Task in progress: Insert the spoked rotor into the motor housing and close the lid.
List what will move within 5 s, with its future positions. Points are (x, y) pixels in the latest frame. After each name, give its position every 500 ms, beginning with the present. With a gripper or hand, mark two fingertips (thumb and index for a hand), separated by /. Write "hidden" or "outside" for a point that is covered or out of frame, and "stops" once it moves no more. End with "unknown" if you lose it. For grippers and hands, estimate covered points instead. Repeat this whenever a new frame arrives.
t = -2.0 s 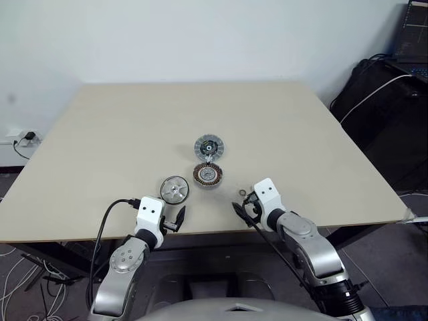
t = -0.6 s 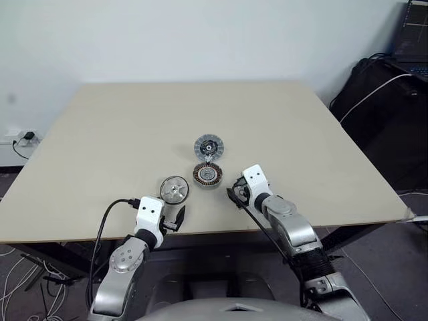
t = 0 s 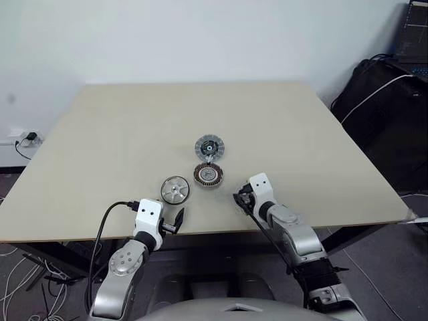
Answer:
small metal bearing ring: (243, 193) hidden hidden hidden hidden hidden (203, 173) hidden hidden hidden hidden
right gripper: (233, 194)/(247, 186) (230, 186)/(235, 182) (212, 175)/(217, 171) (201, 176)/(206, 172) (199, 175)/(204, 171) (199, 172)/(203, 168) (199, 168)/(203, 164) (199, 175)/(203, 172) stops

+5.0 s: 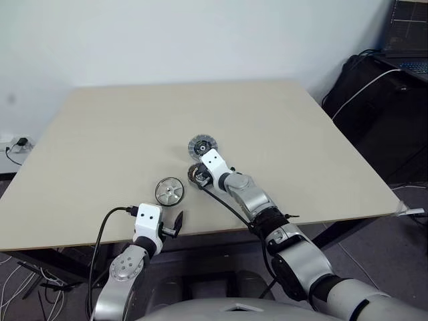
left gripper: (158, 207)/(183, 211) (159, 207)/(184, 211) (159, 208)/(183, 211) (136, 197)/(162, 195) (136, 187)/(162, 188) (148, 181)/(175, 184) (159, 195)/(174, 182) (163, 193)/(167, 187) (168, 192)/(173, 183) (172, 189)/(175, 183) (174, 188)/(177, 182)
right gripper: (196, 174)/(200, 171) (195, 175)/(199, 172) (193, 176)/(197, 173) (215, 166)/(218, 164) (219, 174)/(221, 172) (220, 172)/(223, 170) stops

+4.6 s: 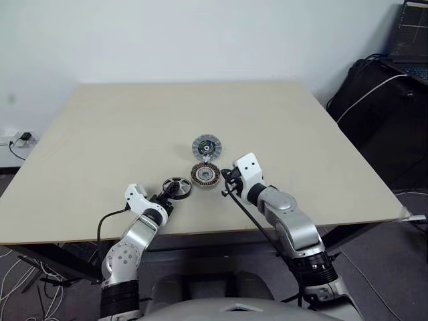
spoked rotor: (177, 188) (177, 186) (180, 181) (193, 165) (204, 163) (206, 167) (205, 172) (204, 173) stops
round gray motor lid: (207, 148) (207, 148) (207, 148) (207, 148) (207, 148) (207, 148) (207, 148) (210, 149) (214, 152) stops
left gripper: (173, 189)/(177, 182) (174, 188)/(177, 183) (178, 185)/(180, 180) (190, 170)/(192, 165) (200, 168)/(202, 163) (203, 172)/(205, 167) (204, 176)/(207, 164) (196, 177)/(203, 165) (182, 179)/(194, 176) (173, 183)/(183, 184) (176, 188)/(184, 188)
right gripper: (221, 171)/(223, 169) (223, 171)/(226, 169) (226, 171)/(228, 169) (228, 171)/(230, 169) (231, 172)/(234, 170) (232, 172)/(235, 170) (233, 172)/(235, 170) (229, 173)/(231, 171) (222, 174)/(225, 172) (213, 175)/(216, 173) (210, 176)/(213, 171)

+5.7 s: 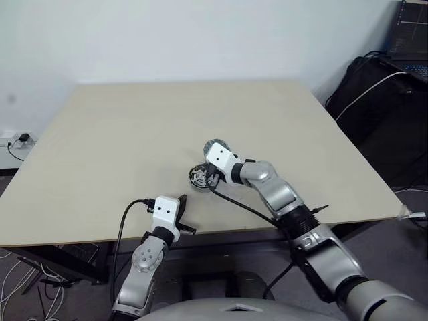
spoked rotor: (203, 176) (204, 176) (204, 176) (205, 175) (209, 179) (211, 186) hidden (207, 189) (211, 186) (215, 183) (216, 181)
motor housing with copper coils: (203, 178) (204, 178) (204, 178) (205, 178) (208, 181) (210, 189) (208, 191) (208, 191) (211, 188) (215, 185) (215, 183)
round gray motor lid: (217, 153) (218, 153) (218, 153) (222, 155) (232, 163) (237, 173) (235, 176) (234, 177) (227, 166) (217, 156) (214, 154)
right gripper: (206, 178)/(210, 168) (211, 184)/(213, 167) (210, 186)/(211, 166) (209, 187)/(209, 164) (209, 190)/(210, 166) (208, 198)/(211, 174) (189, 195)/(200, 179) (195, 152)/(202, 147) (202, 134)/(205, 131) (200, 141)/(202, 139) (206, 163)/(208, 155)
human hand: outside outside outside outside outside outside outside (249, 191)/(243, 204) (238, 182)/(229, 175) (307, 240)/(296, 239) outside

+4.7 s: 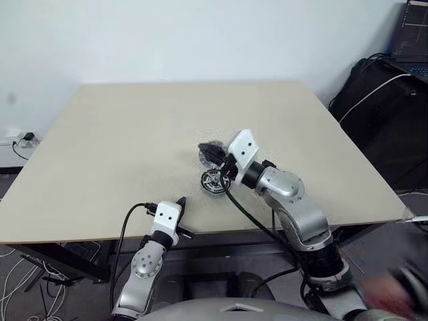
round gray motor lid: (213, 154) (214, 154) (214, 154) (213, 154) (207, 154) (219, 161) (234, 168) (232, 165) stops
right gripper: (198, 146)/(201, 143) (211, 175)/(214, 163) (222, 197)/(221, 174) (219, 197)/(217, 171) (215, 194)/(212, 169) (211, 193)/(217, 173) (206, 193)/(224, 178) (199, 183)/(221, 173) (199, 187)/(215, 171) (224, 200)/(218, 181) (222, 199)/(217, 178)

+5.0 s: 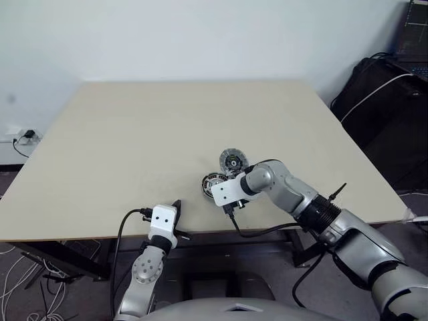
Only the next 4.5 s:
round gray motor lid: (233, 162) (237, 166) (242, 171) (239, 179) (237, 180) (237, 180) (237, 180) (225, 178) (212, 188) (211, 190)
right gripper: (222, 199)/(217, 178) (221, 197)/(218, 173) (213, 196)/(218, 173) (199, 193)/(211, 177) (166, 160)/(175, 147) (254, 142)/(267, 132) (249, 187)/(257, 175) (227, 177)/(231, 174) (209, 185)/(212, 182) (213, 183)/(216, 181)

